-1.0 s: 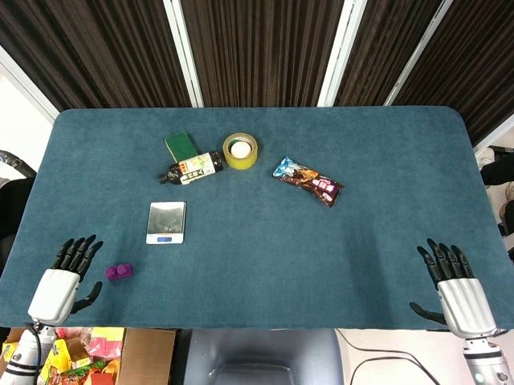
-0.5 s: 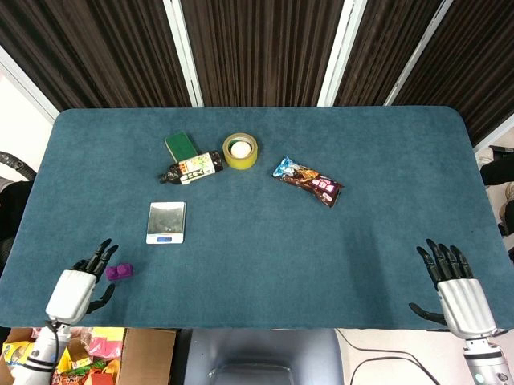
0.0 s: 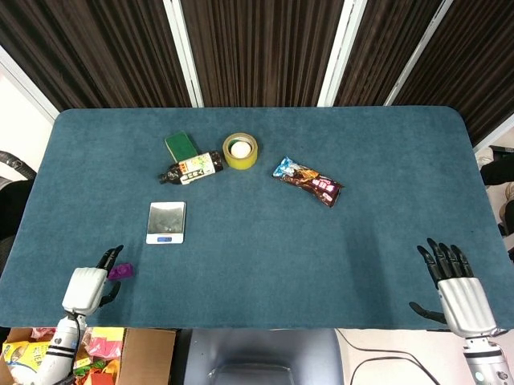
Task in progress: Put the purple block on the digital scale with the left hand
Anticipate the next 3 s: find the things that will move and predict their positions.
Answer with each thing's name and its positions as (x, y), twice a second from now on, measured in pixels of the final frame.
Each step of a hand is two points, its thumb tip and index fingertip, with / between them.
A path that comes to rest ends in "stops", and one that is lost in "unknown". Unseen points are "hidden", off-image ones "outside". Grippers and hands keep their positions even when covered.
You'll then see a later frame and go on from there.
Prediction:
purple block: (119, 272) (119, 273) (123, 257) (147, 218) (158, 215) stops
left hand: (119, 282)/(122, 246) (118, 282)/(121, 262) (123, 266)/(125, 248) (148, 227)/(147, 209) (158, 223)/(158, 205) (160, 222)/(161, 194) (122, 260)/(122, 223)

